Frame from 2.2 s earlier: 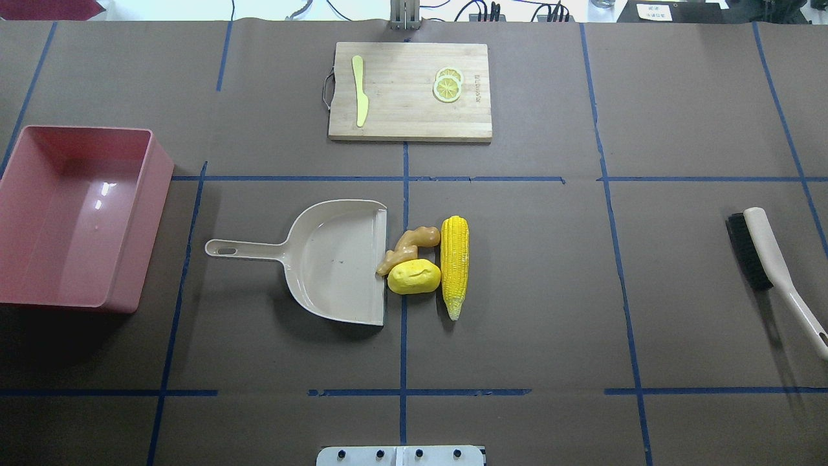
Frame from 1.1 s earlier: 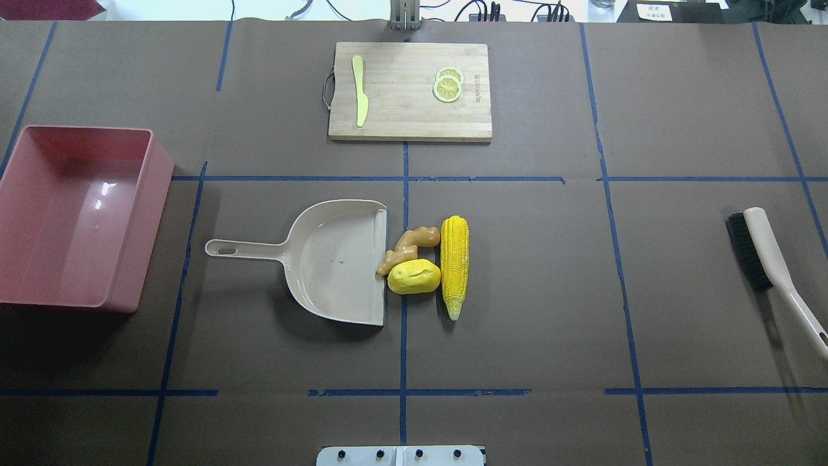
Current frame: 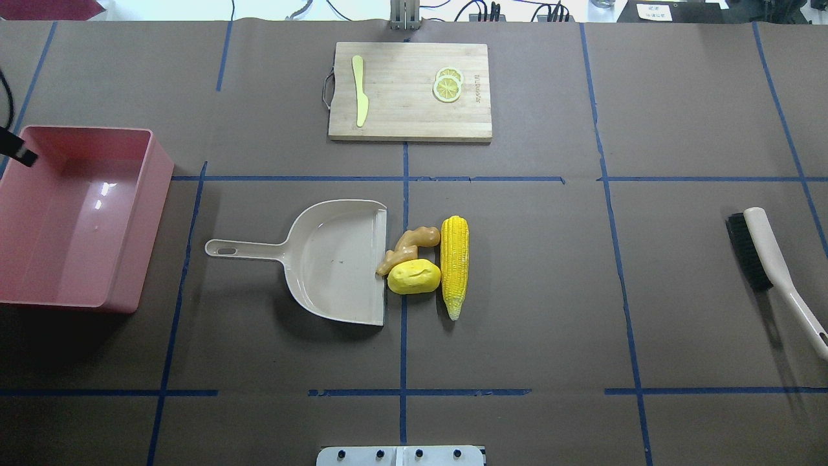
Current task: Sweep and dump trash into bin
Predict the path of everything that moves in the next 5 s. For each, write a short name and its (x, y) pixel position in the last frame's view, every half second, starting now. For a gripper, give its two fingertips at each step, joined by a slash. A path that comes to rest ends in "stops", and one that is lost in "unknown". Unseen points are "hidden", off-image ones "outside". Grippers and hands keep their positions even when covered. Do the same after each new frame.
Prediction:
robot's left gripper: outside/(32, 162) (149, 163)/(177, 195) (229, 194)/(233, 240) (250, 221)/(245, 267) (269, 241)/(262, 282) (267, 255)/(265, 271) (268, 250)/(266, 266) (267, 245)/(266, 261) stops
robot's right gripper: outside outside (824, 243)/outside (813, 245)/outside (812, 245)/outside (812, 245)/outside (797, 254)/outside (801, 295)/outside (793, 319)/outside (788, 334)/outside (787, 338)/(816, 335)

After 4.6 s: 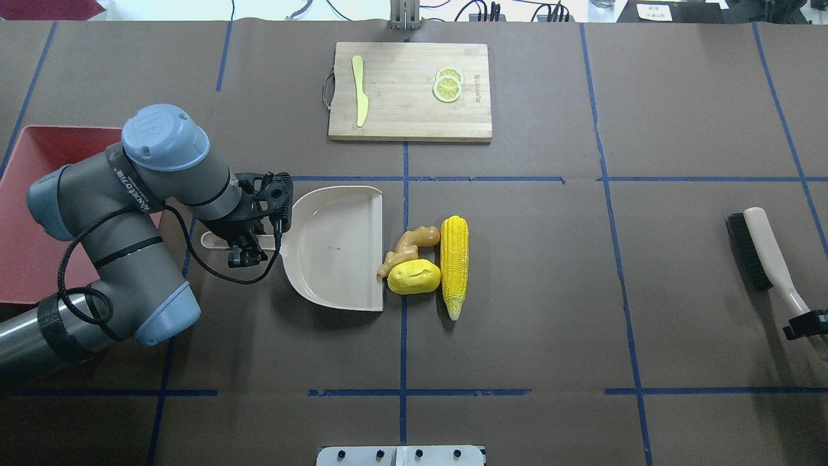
beige dustpan: (323, 247) (322, 246) (323, 247) (324, 251) (324, 255) (333, 255) (345, 260) (383, 266) (410, 256) (419, 248) (428, 228)
beige hand brush with black bristles: (771, 269) (764, 266) (725, 258) (646, 268) (567, 277) (516, 289) (504, 295) (489, 291) (476, 283) (479, 271) (518, 247)
yellow corn cob: (454, 264) (454, 264) (454, 264) (454, 264) (454, 264) (456, 264) (465, 262) (457, 257) (447, 238) (445, 227) (447, 207)
yellow potato: (414, 277) (414, 277) (414, 277) (414, 277) (414, 277) (416, 277) (420, 279) (428, 291) (419, 285) (424, 274) (428, 256)
brown ginger root: (408, 247) (408, 247) (408, 247) (408, 247) (408, 247) (409, 247) (410, 248) (408, 250) (411, 236) (416, 228) (416, 210)
robot's left gripper: (264, 244)/(263, 259) (264, 243)/(262, 259) (265, 244)/(263, 260) (265, 246)/(264, 261) (263, 253)/(261, 269) (273, 258)/(272, 273) (281, 265)/(281, 280) (318, 282)/(320, 297) (352, 276)/(355, 290) (366, 269)/(369, 284) (370, 258)/(374, 272)
robot's right gripper: (787, 337)/(826, 333) (791, 337)/(808, 334) (751, 326)/(763, 323) (658, 335)/(670, 334) (568, 343)/(581, 344) (517, 357)/(531, 358) (506, 364)/(521, 364) (490, 362)/(504, 362) (470, 356)/(485, 356) (465, 350)/(479, 350) (501, 326)/(516, 328)

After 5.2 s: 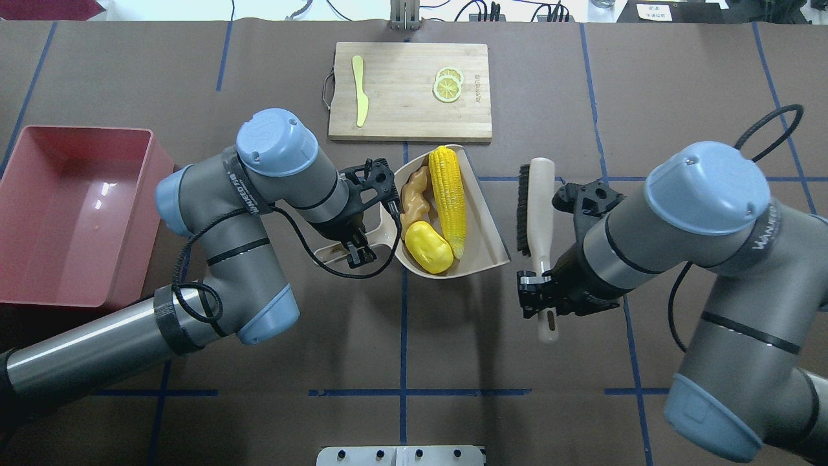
beige dustpan: (432, 217) (371, 164) (250, 114) (111, 108) (38, 119) (5, 132) (2, 133) (1, 132) (28, 139) (146, 164) (237, 213)
beige hand brush with black bristles: (540, 236) (633, 213) (731, 209) (777, 217) (789, 221) stops
yellow corn cob: (448, 198) (389, 145) (272, 102) (137, 105) (61, 120) (22, 136) (94, 242) (87, 268) stops
yellow potato: (428, 247) (371, 198) (253, 153) (109, 146) hidden hidden (5, 183) (60, 247) (55, 257) stops
brown ginger root: (415, 201) (354, 148) (237, 99) (102, 89) (34, 86) (8, 82) (38, 163) (107, 208) (111, 210) (111, 210) hidden
robot's left gripper: (366, 245)/(370, 260) (307, 200)/(312, 214) (190, 150)/(193, 166) (41, 126)/(41, 143) outside outside outside outside outside (65, 150)/(62, 169) (184, 238)/(182, 256)
robot's right gripper: (522, 317)/(538, 319) (617, 295)/(634, 298) (728, 291)/(745, 291) (791, 298)/(808, 297) stops

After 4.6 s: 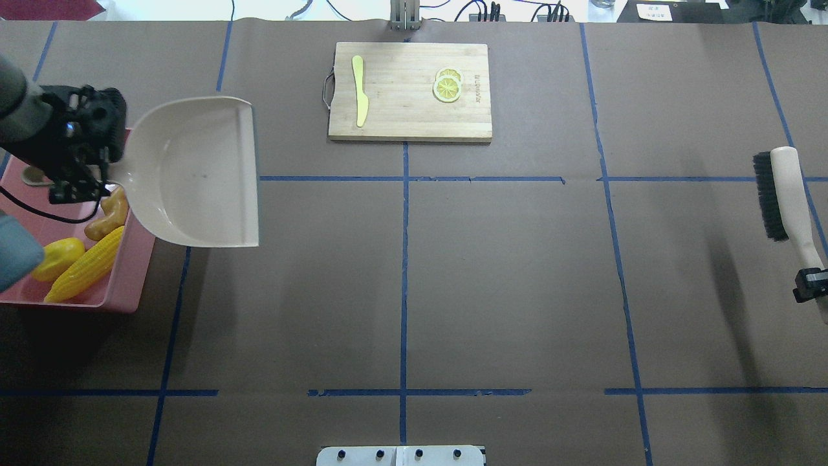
beige dustpan: (184, 172) (257, 229) (313, 267) (324, 268) (330, 271) (336, 273) stops
beige hand brush with black bristles: (790, 220) (789, 216) (788, 212) (788, 210) (788, 210) (788, 210) (788, 212) (790, 231) (791, 255) (786, 270) (773, 279)
robot's left gripper: (111, 180)/(109, 198) (203, 256)/(201, 273) (244, 260)/(242, 277) (257, 263)/(256, 279) (269, 272)/(267, 288) (277, 268)/(275, 288) (259, 221)/(254, 270) (170, 176)/(179, 224) (85, 149)/(111, 189) (76, 144)/(105, 184) (76, 142)/(104, 183)
robot's right gripper: (798, 300)/(815, 299) (795, 297)/(812, 297) (790, 292)/(806, 292) (785, 288)/(801, 289) (785, 288)/(801, 289) (785, 289)/(801, 289) (786, 290)/(802, 290) (788, 304)/(802, 304) (796, 330)/(810, 331) (797, 343)/(810, 344) (792, 355)/(804, 354)

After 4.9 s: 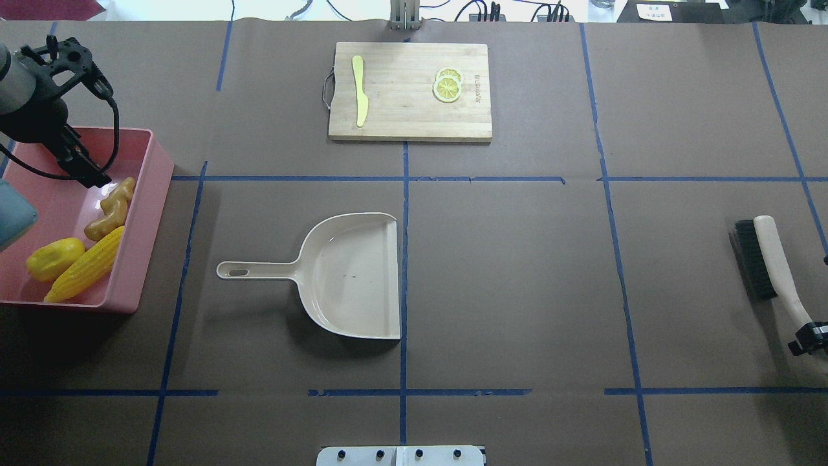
robot's left gripper: (76, 142)/(104, 183) (76, 142)/(105, 182) (76, 142)/(104, 182) (17, 123)/(52, 158) outside outside outside outside outside outside outside
robot's right gripper: (793, 353)/(805, 352) (793, 360)/(806, 358) (785, 353)/outside (822, 311)/outside outside outside outside outside outside outside outside

